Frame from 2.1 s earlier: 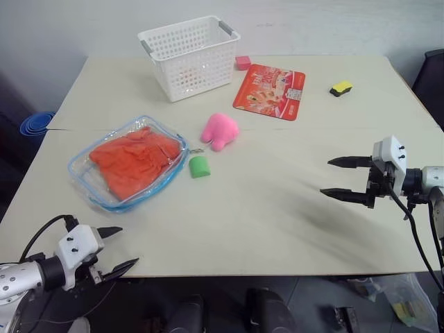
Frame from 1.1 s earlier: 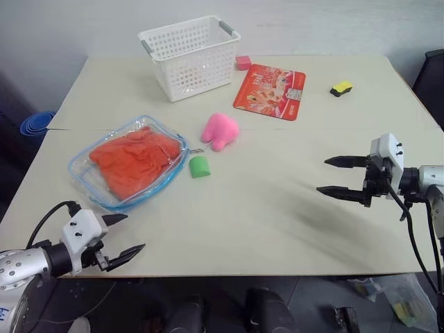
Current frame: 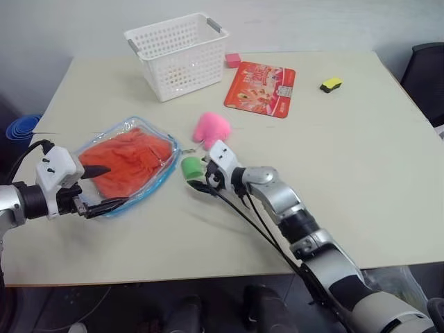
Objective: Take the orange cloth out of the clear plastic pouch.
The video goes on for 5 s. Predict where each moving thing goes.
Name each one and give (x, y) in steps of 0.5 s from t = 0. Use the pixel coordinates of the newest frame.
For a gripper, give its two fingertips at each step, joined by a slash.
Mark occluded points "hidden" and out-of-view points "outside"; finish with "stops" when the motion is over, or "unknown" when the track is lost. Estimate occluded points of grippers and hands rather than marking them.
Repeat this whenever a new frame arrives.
green foam block: (192, 167) (195, 161) (258, 153) (388, 170) (393, 174) (401, 181) (407, 186) (407, 185) (409, 188) hidden (404, 182)
pink plush keychain: (212, 130) (209, 130) (219, 129) (213, 130) (214, 130) (222, 130) (228, 129) (227, 129) (250, 136) (332, 167) (332, 166)
clear plastic pouch with blue trim: (121, 166) (118, 166) (126, 162) (121, 165) (123, 165) (130, 160) (137, 157) (139, 156) (182, 159) (258, 171) (257, 169)
orange cloth: (125, 162) (123, 163) (131, 160) (125, 162) (127, 162) (135, 157) (143, 154) (145, 154) (187, 159) (261, 170) (261, 167)
left gripper: (111, 170)/(130, 198) (129, 172)/(145, 201) (180, 168)/(192, 200) (247, 162)/(254, 199) (230, 167)/(238, 202) (164, 180)/(180, 205) (138, 190)/(153, 208) (136, 190)/(144, 200) (166, 190)/(169, 195) (226, 193)/(227, 198) (228, 188)/(229, 200)
right gripper: (201, 159)/(186, 182) (202, 157)/(192, 169) (265, 152)/(257, 162) (392, 168)/(380, 182) (391, 154)/(369, 165) (316, 135)/(309, 170) (275, 145)/(282, 188) (280, 145)/(285, 187) (296, 149)/(294, 187) (333, 159)/(323, 192) (347, 164)/(334, 197)

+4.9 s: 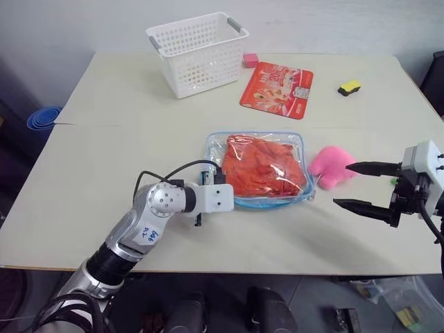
pink plush keychain: (332, 166) (332, 166) (334, 166) (329, 171) (288, 197) (274, 231) (275, 232) (275, 231) (273, 233) (271, 227) (232, 216)
clear plastic pouch with blue trim: (257, 170) (255, 166) (256, 166) (253, 166) (246, 169) (246, 170) (251, 171) (250, 171) (251, 170) (249, 167) (258, 169)
orange cloth: (262, 168) (258, 165) (258, 164) (254, 164) (246, 166) (248, 169) (253, 169) (252, 169) (252, 169) (250, 167) (259, 168)
left gripper: (234, 192)/(234, 200) (200, 170)/(208, 196) (219, 142)/(221, 180) (222, 155)/(225, 191) (224, 152)/(229, 187) (232, 158)/(237, 191) (259, 180)/(259, 214) (276, 207)/(272, 239) (266, 223)/(268, 232) (267, 219)/(268, 223) (226, 209)/(227, 213)
right gripper: (345, 167)/(333, 200) (355, 153)/(337, 181) (349, 160)/(330, 174) (338, 173)/(335, 179) (305, 194)/(304, 203) (278, 224)/(284, 239) (277, 212)/(280, 250) (322, 175)/(322, 212) (291, 182)/(293, 206) (286, 196)/(287, 203) (303, 193)/(304, 196)

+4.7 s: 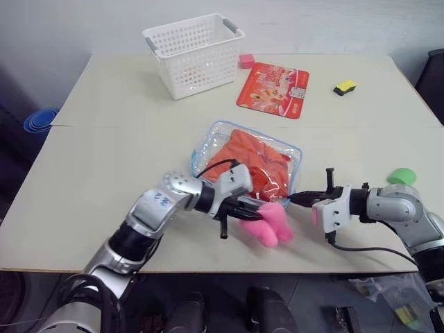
pink plush keychain: (267, 223) (209, 211) (180, 205) (191, 209) (196, 210) (196, 210) (195, 210) (200, 209) (205, 208) (208, 208) (210, 208)
clear plastic pouch with blue trim: (248, 166) (265, 170) (274, 172) (275, 174) (281, 175) (281, 175) (282, 174) (283, 172) (282, 169) (280, 166) (280, 165)
orange cloth: (248, 166) (266, 169) (275, 171) (277, 172) (282, 173) (282, 173) (284, 172) (285, 170) (282, 167) (280, 164) (279, 163)
left gripper: (262, 214)/(263, 219) (202, 206)/(203, 210) (170, 196)/(174, 203) (183, 169)/(191, 190) (206, 151)/(212, 182) (241, 178)/(242, 198) (252, 191)/(252, 200) (257, 183)/(257, 186) (260, 176)/(260, 179) (264, 177)/(264, 180) (266, 174)/(266, 177)
right gripper: (287, 196)/(288, 199) (314, 192)/(315, 194) (327, 190)/(329, 199) (331, 190)/(330, 217) (338, 190)/(331, 228) (326, 194)/(314, 230) (326, 194)/(313, 229) (315, 200)/(308, 218) (305, 195)/(298, 204) (303, 180)/(287, 192) (292, 178)/(284, 186)

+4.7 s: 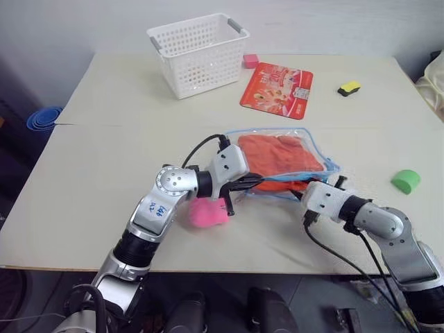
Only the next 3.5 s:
green foam block: (406, 181) (404, 181) (402, 180) (401, 180) (403, 181) (404, 180) (409, 179) (416, 180)
pink plush keychain: (208, 208) (211, 208) (215, 208) (219, 207) (218, 204) (216, 206) (213, 210) (213, 213)
clear plastic pouch with blue trim: (280, 165) (280, 164) (280, 164) (279, 166) (277, 167) (268, 163) (262, 164) (260, 164)
orange cloth: (280, 163) (279, 164) (278, 164) (276, 168) (286, 216) (309, 225) (338, 196) (364, 174)
left gripper: (264, 177)/(264, 180) (267, 172)/(267, 175) (269, 167)/(269, 170) (268, 154)/(268, 157) (248, 156)/(249, 159) (236, 158)/(238, 163) (239, 172)/(242, 182) (239, 183)/(243, 203)
right gripper: (298, 180)/(289, 189) (288, 177)/(281, 184) (277, 174)/(273, 178) (269, 177)/(267, 179) (288, 227)/(286, 230) (314, 237)/(313, 242) (340, 204)/(337, 215) (365, 180)/(348, 207)

